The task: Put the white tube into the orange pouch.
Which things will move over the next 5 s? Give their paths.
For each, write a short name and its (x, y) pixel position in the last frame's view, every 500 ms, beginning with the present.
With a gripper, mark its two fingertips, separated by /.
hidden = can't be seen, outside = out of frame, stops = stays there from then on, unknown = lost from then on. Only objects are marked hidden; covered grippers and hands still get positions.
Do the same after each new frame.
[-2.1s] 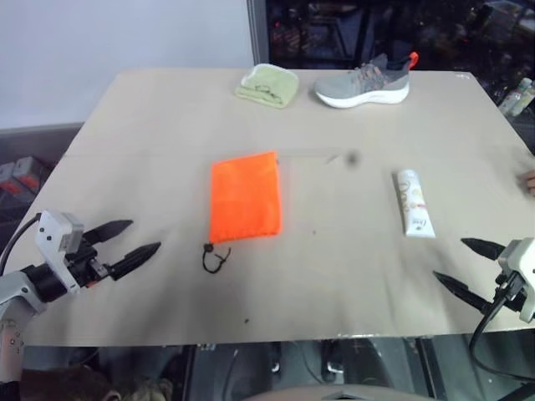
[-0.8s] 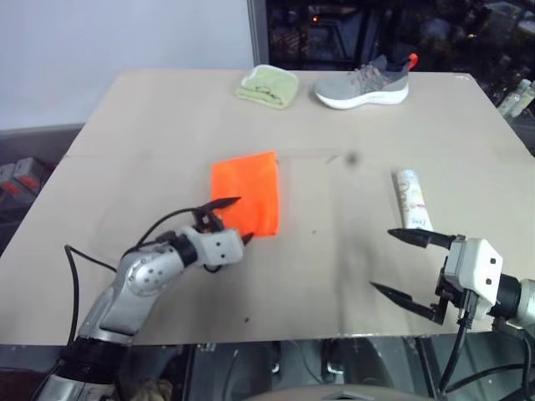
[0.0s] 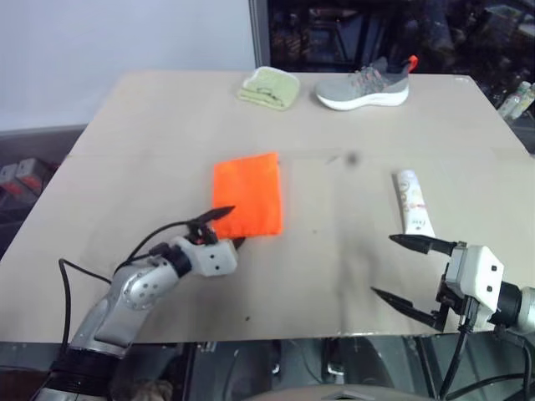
orange drawstring pouch: (247, 196) (251, 192) (255, 192) (258, 193) (262, 193) (260, 196) (269, 197) (275, 195) (269, 196) (264, 198) (265, 198)
white tube: (415, 204) (414, 204) (412, 204) (412, 204) (394, 210) (314, 231) (297, 219) (294, 209) (286, 202) (279, 195) (277, 194)
left gripper: (236, 206)/(247, 236) (251, 198)/(253, 204) (263, 177)/(268, 180) (269, 174)/(273, 176) (266, 171)/(270, 174) (267, 180)/(271, 183) (280, 200)/(283, 204) (291, 206)/(293, 211) (288, 194)/(291, 197) (284, 181)/(289, 184) (285, 181)/(290, 183)
right gripper: (389, 237)/(370, 288) (399, 226)/(375, 269) (416, 211)/(385, 234) (425, 210)/(394, 216) (403, 211)/(388, 219) (327, 226)/(315, 242) (309, 217)/(300, 229) (302, 210)/(295, 218) (293, 215)/(284, 224) (284, 220)/(272, 230) (291, 214)/(282, 222)

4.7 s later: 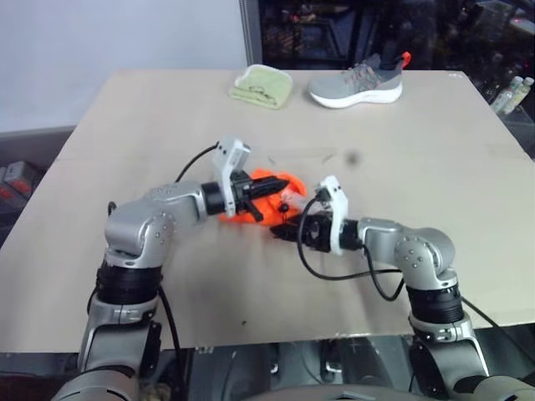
orange drawstring pouch: (263, 198) (265, 197) (264, 196) (262, 197) (260, 198) (265, 195) (274, 189) (280, 172) (280, 156) (283, 161) (284, 164)
white tube: (278, 194) (276, 194) (273, 192) (275, 193) (276, 194) (276, 194) (276, 194) (279, 181) (282, 164) (281, 168) (284, 172)
left gripper: (285, 180)/(290, 182) (286, 182)/(290, 184) (284, 186)/(288, 188) (283, 184)/(287, 187) (281, 182)/(285, 185) (280, 174)/(284, 176) (278, 160)/(283, 163) (281, 137)/(285, 140) (286, 116)/(290, 119) (287, 118)/(292, 120) (287, 123)/(291, 125)
right gripper: (283, 220)/(270, 230) (297, 210)/(290, 217) (299, 202)/(295, 208) (295, 211)/(286, 219) (290, 219)/(278, 231) (300, 214)/(284, 227) (317, 204)/(300, 217) (321, 189)/(303, 200) (307, 174)/(289, 184) (294, 172)/(277, 181) (289, 166)/(277, 173)

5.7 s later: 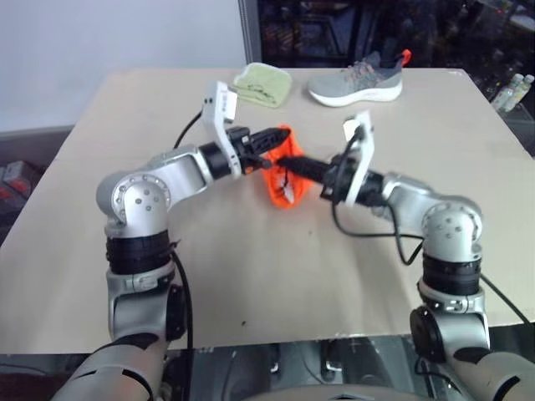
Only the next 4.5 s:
orange drawstring pouch: (287, 168) (310, 162) (300, 152) (297, 154) (297, 155) (297, 154) (301, 157) (290, 142) (315, 174) (327, 177)
left gripper: (287, 129)/(291, 132) (298, 139)/(311, 151) (311, 106)/(327, 126) (314, 90)/(329, 115) (329, 84)/(341, 116) (344, 96)/(343, 117) (313, 102)/(317, 111) (303, 110)/(309, 119) (335, 189)/(348, 213) (225, 196)/(243, 217)
right gripper: (281, 159)/(277, 162) (314, 28)/(310, 34) (329, 33)/(325, 39) (339, 95)/(337, 101) (334, 101)/(331, 107) (333, 103)/(330, 109) (356, 17)/(353, 18) outside (427, 194)/(409, 204) (443, 231)/(413, 256)

